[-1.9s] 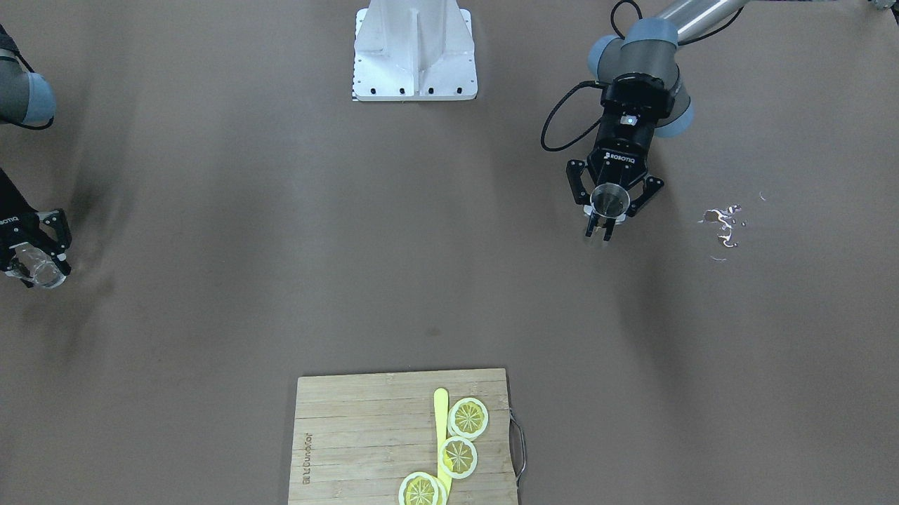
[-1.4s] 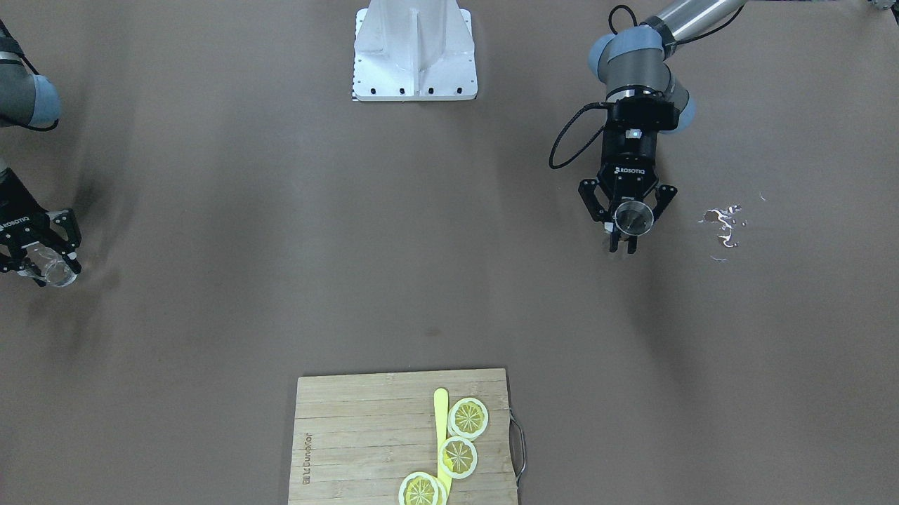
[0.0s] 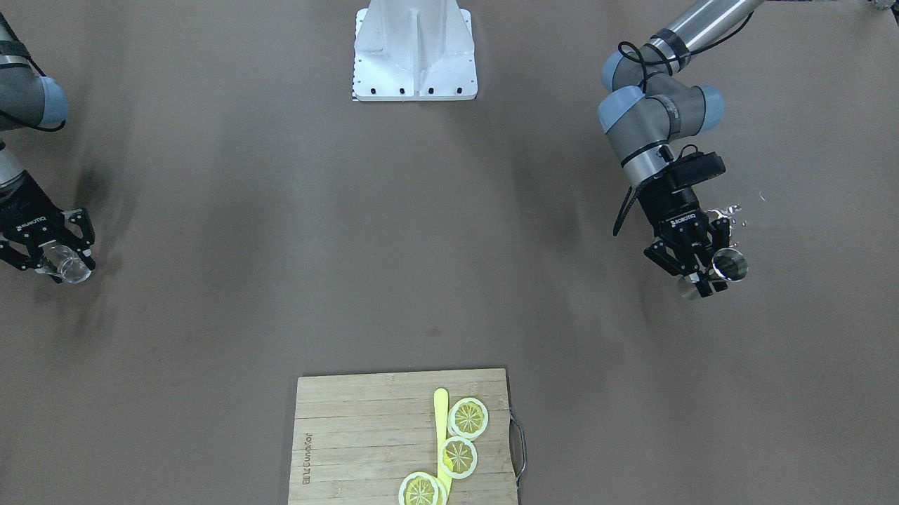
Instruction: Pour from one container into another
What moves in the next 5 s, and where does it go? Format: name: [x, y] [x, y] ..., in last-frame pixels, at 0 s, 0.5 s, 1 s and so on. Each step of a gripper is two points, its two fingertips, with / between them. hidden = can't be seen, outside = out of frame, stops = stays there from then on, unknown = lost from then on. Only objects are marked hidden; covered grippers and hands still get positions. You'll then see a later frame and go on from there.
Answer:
steel jigger: [712, 274] [732, 283] [752, 293] [764, 301] [752, 305] [742, 306] [737, 304] stops
robot's left gripper: [721, 292]/[710, 296] [758, 296]/[749, 303] [775, 308]/[767, 315] [774, 313]/[768, 321] [762, 317]/[756, 325] [752, 318]/[745, 326] [746, 316]/[740, 324] [745, 315]/[738, 323] [747, 310]/[733, 327] [750, 296]/[722, 330] [754, 288]/[726, 322]
robot's right gripper: [91, 270]/[62, 281] [99, 261]/[48, 281] [97, 252]/[43, 273] [69, 220]/[16, 241] [28, 191]/outside outside outside outside outside outside outside

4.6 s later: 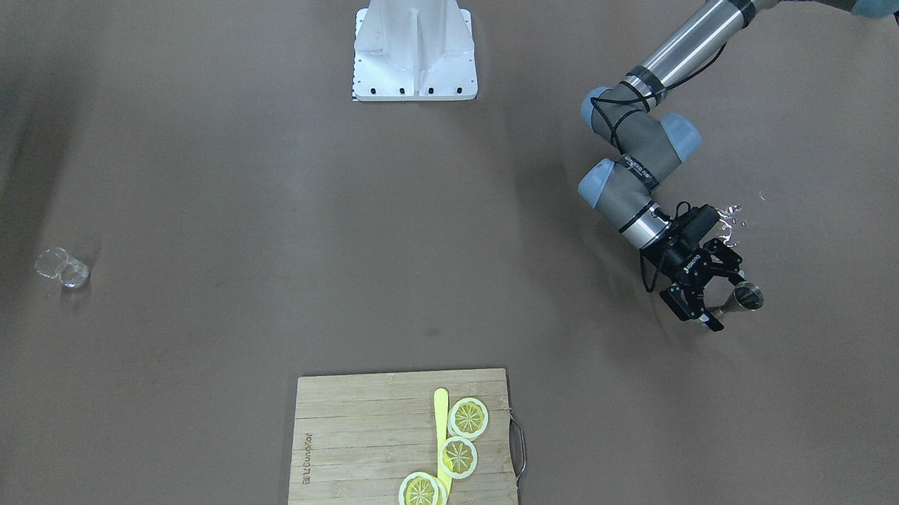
robot's left gripper: [750, 295]/[722, 329] [756, 286]/[727, 320] [781, 260]/[752, 295] [783, 245]/[749, 280] [764, 229]/[717, 264] [702, 218]/[644, 245] [619, 215]/[560, 221] [567, 201]/[514, 189] [576, 205]/[528, 180] [619, 217]/[565, 188] [725, 241]/[660, 216]

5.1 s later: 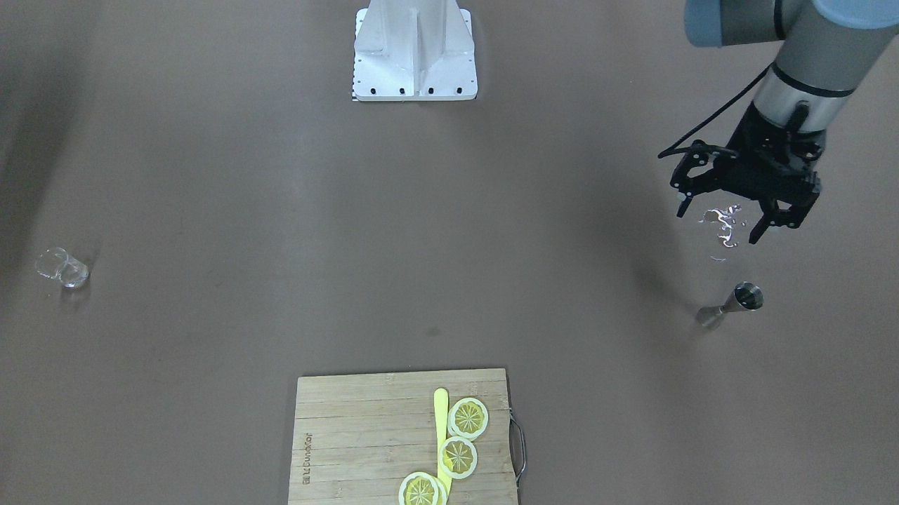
robot's left gripper: [747, 240]/[682, 215] [833, 225]/[769, 205] [878, 200]/[821, 184] outside/[864, 166] outside/[893, 142] outside/[891, 128] stops

